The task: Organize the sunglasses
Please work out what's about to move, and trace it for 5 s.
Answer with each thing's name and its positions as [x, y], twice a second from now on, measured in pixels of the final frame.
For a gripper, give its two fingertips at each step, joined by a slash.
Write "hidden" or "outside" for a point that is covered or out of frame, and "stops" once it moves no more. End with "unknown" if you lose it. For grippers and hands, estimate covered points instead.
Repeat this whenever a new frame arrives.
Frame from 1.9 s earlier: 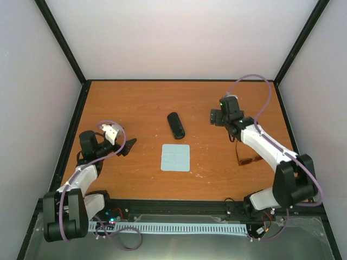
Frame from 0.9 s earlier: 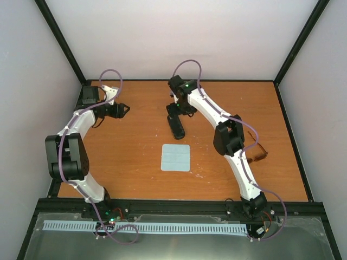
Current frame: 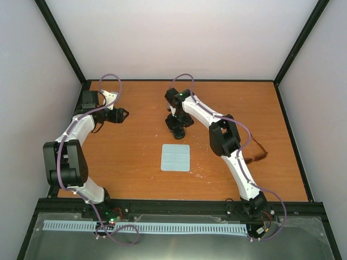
black glasses case: [176, 126] [176, 123] [170, 114] [165, 107] [163, 103] [161, 100] [162, 101] [162, 102] [161, 100] [162, 102] [164, 105]
robot's left gripper: [118, 111]/[129, 114] [119, 111]/[129, 113] [144, 100]/[148, 103] [150, 97]/[151, 98] [151, 97]/[152, 99] [153, 99]/[154, 101] [152, 99]/[152, 99] [154, 100]/[154, 100] [155, 99]/[155, 99] [156, 99]/[156, 99] [157, 104]/[157, 104]
robot's right gripper: [171, 132]/[185, 127] [174, 132]/[184, 128] [167, 120]/[176, 119] [159, 113]/[167, 114] [156, 109]/[164, 110] [156, 105]/[165, 106] [158, 107]/[166, 108] [157, 107]/[166, 107] [157, 106]/[165, 107] [157, 107]/[166, 108] [160, 111]/[169, 111]

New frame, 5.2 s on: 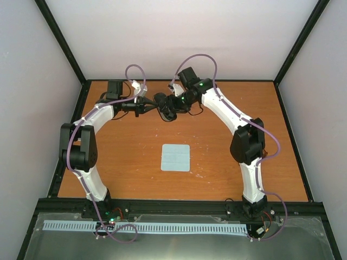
black glasses case: [165, 107] [167, 100] [168, 96] [165, 99] [165, 101] [166, 102] [166, 95] [167, 83] [168, 91] [165, 95] [167, 97]
robot's left gripper: [157, 106]/[157, 106] [156, 116]/[156, 116] [155, 100]/[155, 100] [157, 96]/[157, 96] [158, 98]/[158, 98] [159, 100]/[159, 100] [159, 103]/[159, 103] [159, 112]/[159, 112] [157, 93]/[157, 93] [159, 93]/[159, 93] [162, 96]/[162, 96]
robot's right gripper: [161, 111]/[170, 111] [162, 93]/[170, 94] [163, 100]/[172, 101] [159, 104]/[168, 105] [160, 105]/[169, 105] [162, 105]/[171, 106] [162, 106]/[172, 107] [162, 84]/[171, 85] [164, 96]/[174, 97] [160, 99]/[170, 100] [162, 102]/[172, 102]

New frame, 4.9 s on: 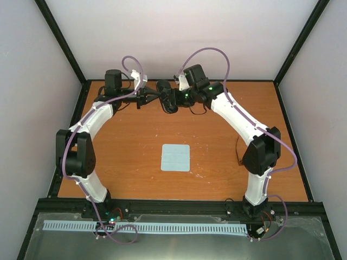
black glasses case: [167, 96] [169, 100] [168, 101] [169, 101] [169, 102] [170, 102] [171, 101] [170, 104] [173, 107] [175, 108] [171, 114]
robot's left gripper: [161, 95]/[161, 95] [162, 100]/[162, 100] [162, 101]/[162, 101] [162, 102]/[162, 102] [162, 103]/[162, 103] [163, 103]/[163, 103] [165, 104]/[165, 104] [169, 109]/[169, 109] [166, 108]/[168, 115] [154, 107]/[158, 114] [153, 98]/[157, 107]
robot's right gripper: [162, 101]/[171, 102] [163, 103]/[173, 104] [163, 104]/[172, 106] [163, 103]/[173, 105] [164, 103]/[173, 106] [164, 103]/[174, 106] [167, 101]/[176, 104] [164, 94]/[171, 97] [173, 98]/[180, 102] [176, 102]/[181, 105] [173, 108]/[177, 110]

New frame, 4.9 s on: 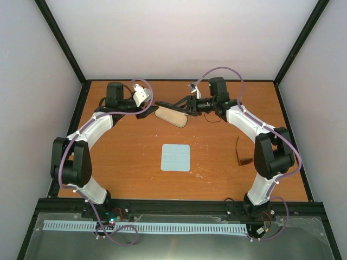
black glasses case: [172, 114] [169, 114] [168, 115] [168, 116] [167, 119] [165, 114] stops
robot's left gripper: [153, 98]/[157, 107] [156, 101]/[158, 105] [155, 103]/[156, 104] [156, 105]/[157, 105] [156, 109]/[156, 109] [151, 108]/[152, 108] [151, 110]/[152, 110] [149, 112]/[152, 114] [148, 118]/[151, 119] [150, 110]/[153, 112] [155, 121]/[156, 123]
robot's right gripper: [173, 107]/[178, 110] [171, 108]/[175, 111] [170, 110]/[174, 113] [172, 106]/[177, 110] [183, 105]/[192, 109] [200, 103]/[211, 107] [202, 109]/[214, 113] [202, 109]/[214, 113] [201, 109]/[213, 114] [190, 112]/[197, 114] [182, 115]/[187, 115]

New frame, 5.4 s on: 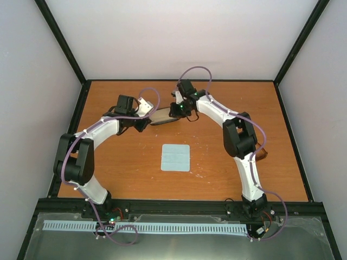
black glasses case: [165, 115] [165, 115] [165, 115] [165, 119] [166, 123] [170, 124] stops
robot's left gripper: [148, 120]/[150, 121] [146, 121]/[147, 122] [145, 120]/[147, 122] [144, 120]/[146, 122] [144, 121]/[146, 122] [144, 121]/[146, 122] [151, 126]/[154, 129] [161, 134]/[162, 137] [162, 138]/[164, 142] stops
robot's right gripper: [169, 116]/[172, 116] [169, 129]/[171, 129] [165, 119]/[165, 119] [166, 124]/[166, 124] [168, 129]/[169, 129] [171, 129]/[174, 129] [174, 124]/[180, 123] [185, 132]/[193, 131] [188, 146]/[193, 145] [185, 147]/[190, 146] [186, 147]/[186, 147]

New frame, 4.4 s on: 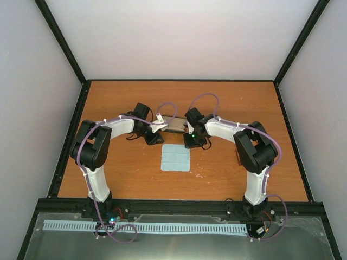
robot's left gripper: [162, 138]/[164, 142] [161, 138]/[164, 142] [164, 140]/[166, 145] [165, 142]/[167, 146] [166, 145]/[166, 145] [166, 144]/[166, 144] [167, 138]/[167, 138] [167, 141]/[169, 144] [169, 144]/[170, 147] [170, 144]/[170, 144] [170, 139]/[170, 139]

